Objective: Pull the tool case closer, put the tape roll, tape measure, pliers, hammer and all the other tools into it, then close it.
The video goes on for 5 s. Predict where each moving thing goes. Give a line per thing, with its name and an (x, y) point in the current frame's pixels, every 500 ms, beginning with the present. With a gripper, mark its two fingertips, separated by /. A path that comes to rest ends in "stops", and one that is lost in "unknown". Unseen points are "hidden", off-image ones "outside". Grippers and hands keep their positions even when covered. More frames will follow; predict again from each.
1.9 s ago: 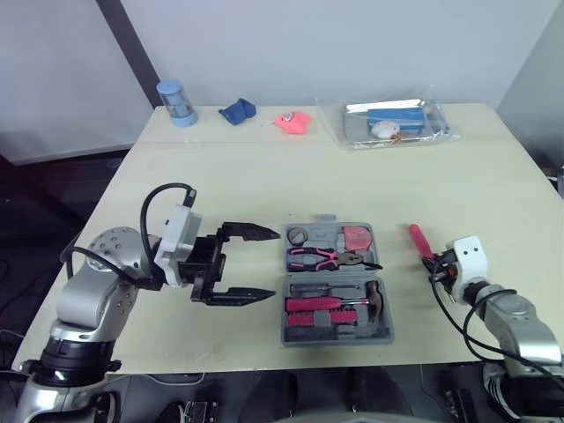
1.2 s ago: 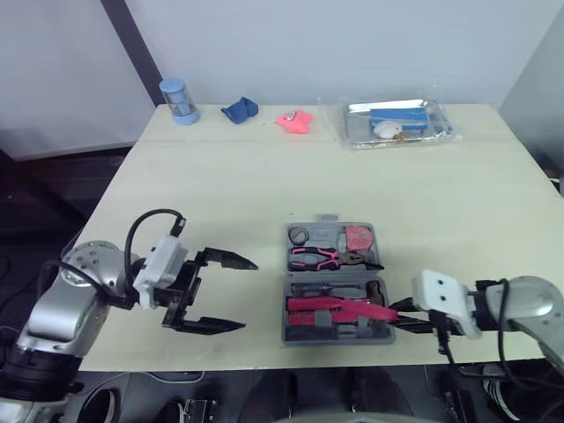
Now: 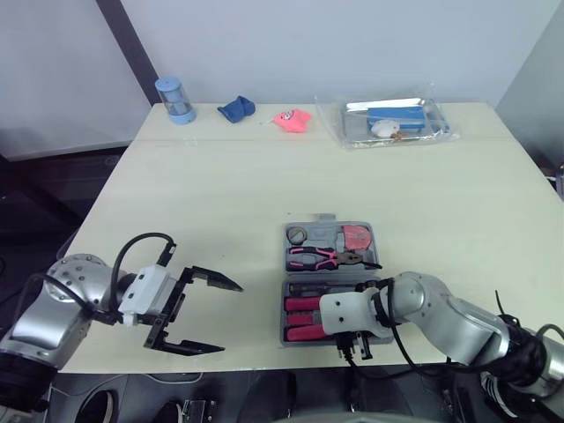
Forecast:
left gripper: (244, 290)/(226, 349) (243, 290)/(225, 349) (246, 289)/(228, 348) (252, 284)/(234, 344) (253, 282)/(236, 342) (250, 272)/(244, 326) (245, 260)/(251, 293) (253, 269)/(257, 278) (273, 278)/(273, 281) (286, 275)/(286, 277) (293, 272)/(293, 275)
right gripper: (328, 334)/(327, 325) (324, 335)/(323, 325) (331, 338)/(329, 315) (324, 332)/(323, 321) (327, 330)/(327, 325) (357, 311)/(357, 307) (394, 286)/(395, 283) (390, 276)/(390, 273) (380, 276)/(381, 272) (375, 275)/(376, 272) (374, 275)/(375, 272)

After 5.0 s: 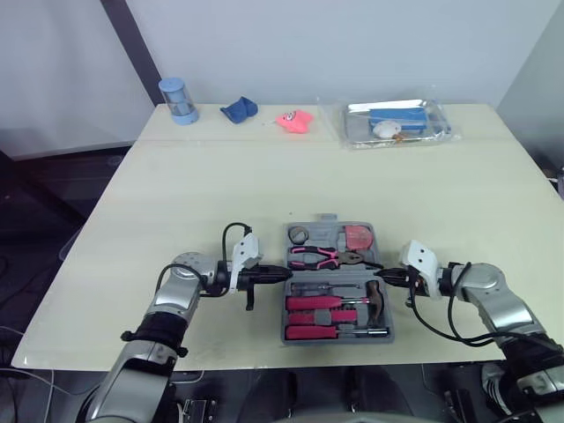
pink-handled screwdriver: (329, 333) (329, 333) (329, 333) (327, 334) (330, 342) (333, 352) stops
grey tool case: (335, 286) (335, 286) (335, 286) (333, 286) (336, 293) (340, 301) stops
left gripper: (293, 272)/(293, 275) (290, 274)/(290, 277) (283, 278)/(283, 281) (290, 275)/(290, 278) (292, 281)/(291, 284) (295, 288)/(294, 290) (296, 288)/(295, 291) (296, 288)/(295, 291) (295, 289)/(295, 292) (295, 290)/(294, 293) (306, 320)/(306, 324)
right gripper: (374, 275)/(375, 272) (373, 275)/(373, 272) (372, 275)/(373, 272) (371, 276)/(372, 273) (375, 283)/(376, 280) (379, 291)/(380, 288) (380, 291)/(381, 288) (379, 288)/(380, 285) (384, 276)/(387, 271) (391, 263)/(396, 254) (374, 253)/(388, 242)

